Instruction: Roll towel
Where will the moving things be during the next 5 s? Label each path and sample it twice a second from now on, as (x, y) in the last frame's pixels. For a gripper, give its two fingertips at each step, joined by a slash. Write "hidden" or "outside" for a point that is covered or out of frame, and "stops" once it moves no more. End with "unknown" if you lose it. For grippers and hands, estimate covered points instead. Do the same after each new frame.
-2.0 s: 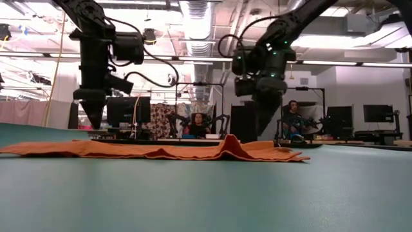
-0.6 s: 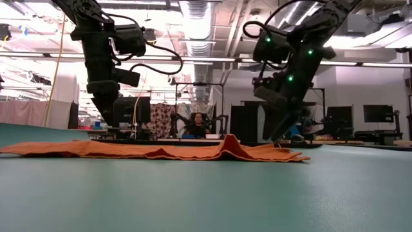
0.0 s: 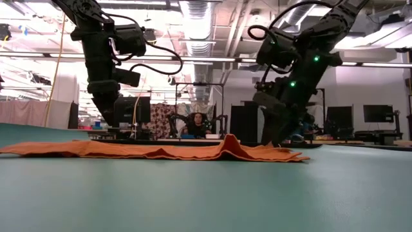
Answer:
orange towel: (161, 150) (161, 150) (161, 150) (161, 150) (163, 150) (171, 152) (185, 152) stops
robot's left gripper: (112, 124)/(112, 124) (112, 124)/(112, 124) (96, 136)/(96, 136) (91, 136)/(91, 136) (93, 137)/(93, 137) (84, 154)/(84, 154) (93, 129)/(93, 129) (108, 119)/(108, 120) (95, 132)/(98, 134) (89, 145)/(94, 146) (93, 145)/(94, 146)
robot's right gripper: (261, 142)/(271, 143) (266, 143)/(271, 144) (274, 144)/(274, 144) (262, 138)/(262, 138) (273, 161)/(273, 161) (305, 160)/(305, 160) (324, 153)/(324, 153) (318, 138)/(320, 137) stops

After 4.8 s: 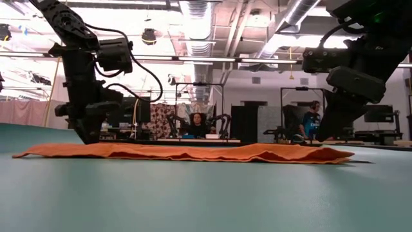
orange towel: (185, 153) (186, 153) (186, 153) (186, 153) (186, 153) (187, 153) (188, 153) (179, 151) (160, 149) (154, 148) (153, 148)
robot's left gripper: (92, 145)/(95, 146) (94, 144)/(94, 144) (96, 123)/(96, 123) (91, 138)/(95, 138) (87, 143)/(96, 143) (91, 148)/(100, 147) (97, 145)/(97, 145) (101, 124)/(101, 124) (93, 118)/(93, 118) (93, 113)/(93, 113) (94, 112)/(94, 112)
robot's right gripper: (318, 139)/(320, 137) (318, 139)/(320, 137) (313, 135)/(315, 134) (312, 135)/(314, 133) (310, 134)/(313, 133) (312, 135)/(315, 134) (312, 134)/(314, 134) (312, 134)/(314, 134) (313, 135)/(315, 134) (283, 127)/(288, 125) (284, 132)/(281, 130)

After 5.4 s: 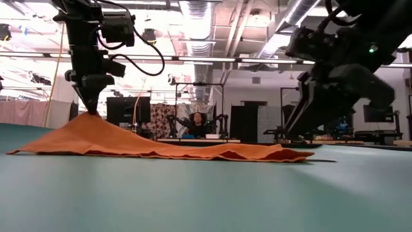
orange towel: (152, 148) (152, 148) (151, 148) (151, 148) (150, 148) (150, 148) (149, 147) (145, 146) (140, 144) (140, 142) (141, 146)
robot's left gripper: (94, 113)/(94, 113) (94, 113)/(94, 113) (94, 113)/(94, 113) (98, 113)/(98, 113) (99, 113)/(99, 113) (100, 113)/(100, 113) (99, 113)/(99, 113) (90, 115)/(90, 115) (85, 111)/(85, 111) (85, 110)/(85, 110) (79, 112)/(78, 113)
robot's right gripper: (291, 133)/(287, 128) (287, 152)/(281, 141) (281, 152)/(279, 143) (270, 140)/(270, 139) (265, 151)/(264, 149) (256, 126)/(252, 121) (271, 138)/(270, 137) (272, 165)/(272, 164) (274, 168)/(274, 167) stops

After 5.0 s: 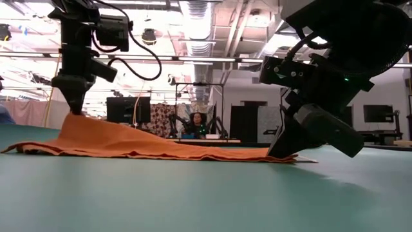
orange towel: (141, 146) (144, 148) (145, 149) (145, 149) (153, 150) (168, 151) (186, 151) (192, 151) stops
robot's left gripper: (79, 112)/(78, 113) (70, 108)/(70, 112) (62, 111)/(62, 111) (38, 131)/(38, 131) (28, 156)/(28, 156) (69, 133)/(69, 133) (53, 131)/(53, 131) (48, 130)/(48, 130) (54, 154)/(54, 154) (73, 110)/(73, 110) (60, 78)/(60, 78)
robot's right gripper: (275, 170)/(275, 169) (276, 170)/(276, 169) (277, 171)/(276, 170) (277, 171)/(277, 170) (280, 171)/(280, 170) (316, 175)/(316, 174) (339, 166)/(339, 165) (338, 166)/(338, 165) (337, 165)/(337, 164) stops

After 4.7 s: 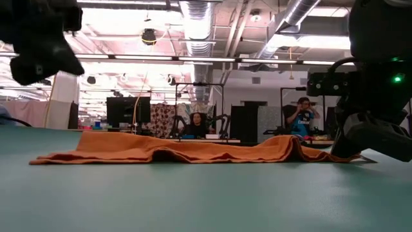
orange towel: (190, 151) (190, 151) (190, 151) (190, 151) (189, 151) (189, 151) (189, 151) (186, 152) (174, 153) (166, 154) (163, 155)
robot's left gripper: (83, 67)/(83, 67) (54, 87)/(54, 87) (67, 125)/(56, 125) (63, 153)/(52, 157) (70, 137)/(59, 141) (68, 144)/(57, 150) (63, 153)/(60, 155) (58, 137)/(58, 137) (33, 123)/(33, 123) (11, 127)/(11, 127) outside

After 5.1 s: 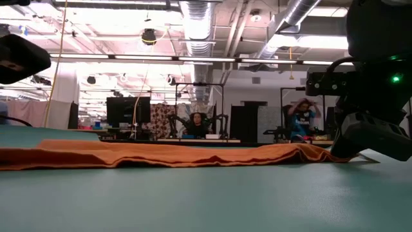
orange towel: (162, 155) (162, 155) (162, 155) (175, 157) (188, 159) (191, 160) (191, 160) (192, 162) (200, 164) (195, 165) (191, 167)
robot's left gripper: outside (67, 92)/(66, 93) (57, 137)/(57, 139) (39, 156)/(39, 156) (44, 143)/(44, 143) (117, 93)/(117, 93) (96, 158)/(96, 158) (78, 152)/(78, 152) (165, 71)/(165, 71) (183, 142)/(183, 142) (153, 170)/(153, 170)
robot's right gripper: (333, 165)/(333, 163) (333, 164)/(333, 163) (333, 164)/(333, 163) (354, 168)/(354, 166) (393, 150)/(391, 148) (316, 94)/(317, 94) (283, 128)/(283, 128) (338, 168)/(337, 167) (347, 149)/(345, 148) (349, 143)/(348, 142) (301, 146)/(302, 146)

